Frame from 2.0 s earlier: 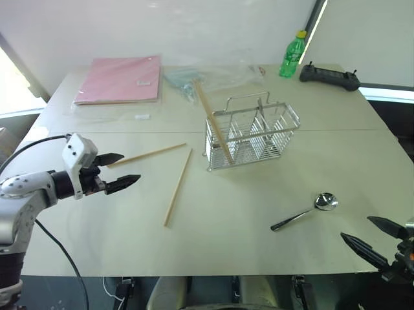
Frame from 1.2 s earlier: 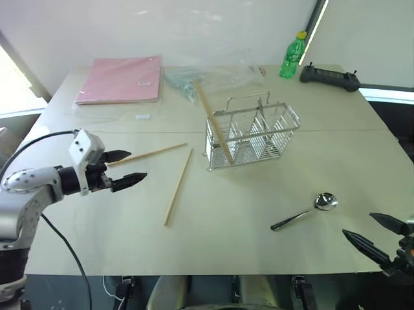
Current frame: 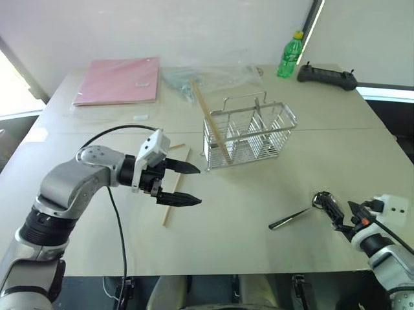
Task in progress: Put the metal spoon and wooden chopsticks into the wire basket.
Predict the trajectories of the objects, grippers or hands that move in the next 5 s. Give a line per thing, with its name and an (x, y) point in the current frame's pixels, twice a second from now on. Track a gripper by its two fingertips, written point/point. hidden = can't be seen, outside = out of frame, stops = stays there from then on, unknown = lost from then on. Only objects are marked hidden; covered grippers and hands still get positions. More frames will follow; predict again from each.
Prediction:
left gripper: (201, 172)/(202, 201) (202, 175)/(204, 205) (204, 173)/(205, 203) (206, 169)/(208, 200) stops
right gripper: (320, 196)/(348, 201) (312, 195)/(334, 199) (323, 195)/(326, 196) (355, 139)/(359, 139) (334, 172)/(349, 174) (314, 185)/(327, 188) (310, 192)/(323, 197) (316, 192)/(320, 193) (358, 100)/(362, 99) (325, 161)/(329, 160) (292, 189)/(307, 195)

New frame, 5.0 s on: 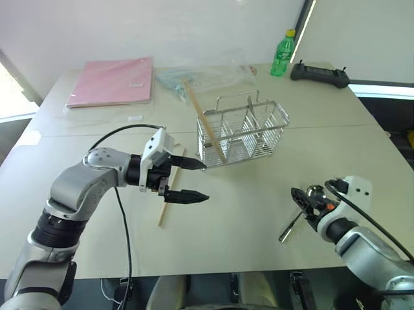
metal spoon: (301, 211) (301, 211) (301, 212) (307, 185) (317, 49) (270, 75) (254, 115) (250, 123) (259, 123) stops
left gripper: (207, 167)/(210, 197) (209, 169)/(211, 199) (210, 168)/(213, 200) (212, 164)/(215, 195) (214, 145)/(219, 176) (204, 107)/(217, 132) (204, 104)/(218, 129) (172, 97)/(184, 123) (159, 123)/(166, 146) (168, 124)/(172, 146) (169, 127)/(175, 149)
right gripper: (292, 189)/(307, 195) (290, 198)/(300, 203) (298, 204)/(301, 203) (302, 178)/(306, 177) (314, 46)/(318, 45) (271, 66)/(280, 64) (279, 63)/(306, 57) (287, 140)/(304, 112) (276, 180)/(291, 151) (269, 178)/(292, 154) (270, 178)/(298, 158)

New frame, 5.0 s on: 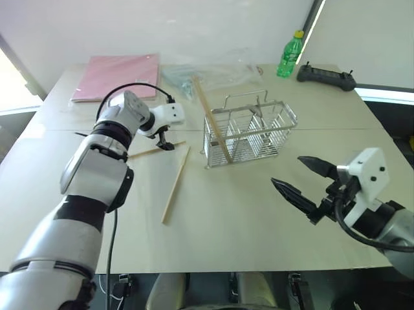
left gripper: (169, 127)/(175, 149) (169, 129)/(174, 149) (170, 138)/(174, 143) (172, 140)/(174, 143) (172, 139)/(174, 141) (173, 141)/(175, 144) (172, 142)/(174, 145) (168, 137)/(170, 140) (169, 134)/(171, 137) (174, 137)/(176, 140) (176, 147)/(178, 150)
right gripper: (270, 178)/(298, 158) (267, 194)/(290, 170) (267, 194)/(291, 170) (265, 194)/(289, 171) (263, 192)/(287, 171) (264, 189)/(290, 169) (265, 187)/(291, 167) (265, 183)/(291, 164) (263, 184)/(289, 164) (260, 190)/(286, 169) (261, 195)/(286, 175)

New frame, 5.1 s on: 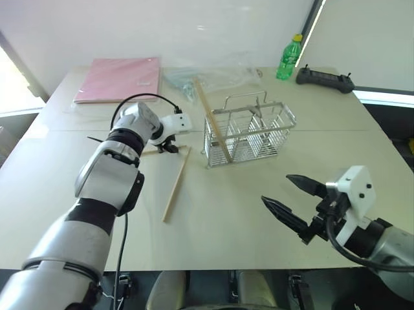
wooden chopstick: (144, 152) (150, 141) (158, 127) (165, 112) (203, 45) (225, 56) (227, 82) (228, 108) stops
left gripper: (176, 149)/(178, 152) (178, 130)/(180, 132) (180, 105)/(182, 108) (182, 80)/(184, 83) outside outside outside outside (164, 65)/(168, 71) (178, 124)/(182, 131) (184, 150)/(188, 157)
right gripper: (261, 196)/(286, 176) (263, 198)/(288, 177) (265, 199)/(290, 177) (268, 200)/(292, 178) (269, 197)/(294, 174) (269, 199)/(293, 176) (267, 203)/(290, 180) (265, 207)/(288, 183) (260, 204)/(283, 184) (253, 201)/(277, 182) (249, 199)/(273, 181)

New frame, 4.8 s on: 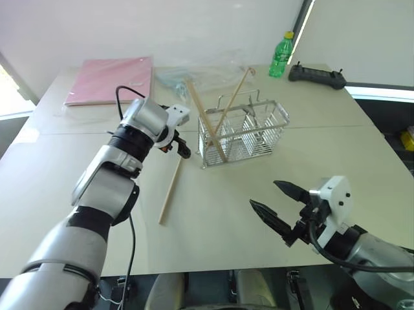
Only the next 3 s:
wooden chopstick: (173, 186) (167, 184) (162, 182) (162, 176) (163, 63) (212, 60) (232, 76)
left gripper: (186, 150)/(189, 158) (183, 151)/(186, 157) (180, 153)/(182, 157) (175, 146)/(178, 149) outside (235, 1)/(237, 4) (242, 36)/(244, 38)
right gripper: (249, 200)/(273, 181) (250, 199)/(274, 181) (251, 199)/(274, 180) (253, 201)/(276, 180) (260, 207)/(280, 183) (264, 205)/(284, 181) (276, 180)/(302, 162)

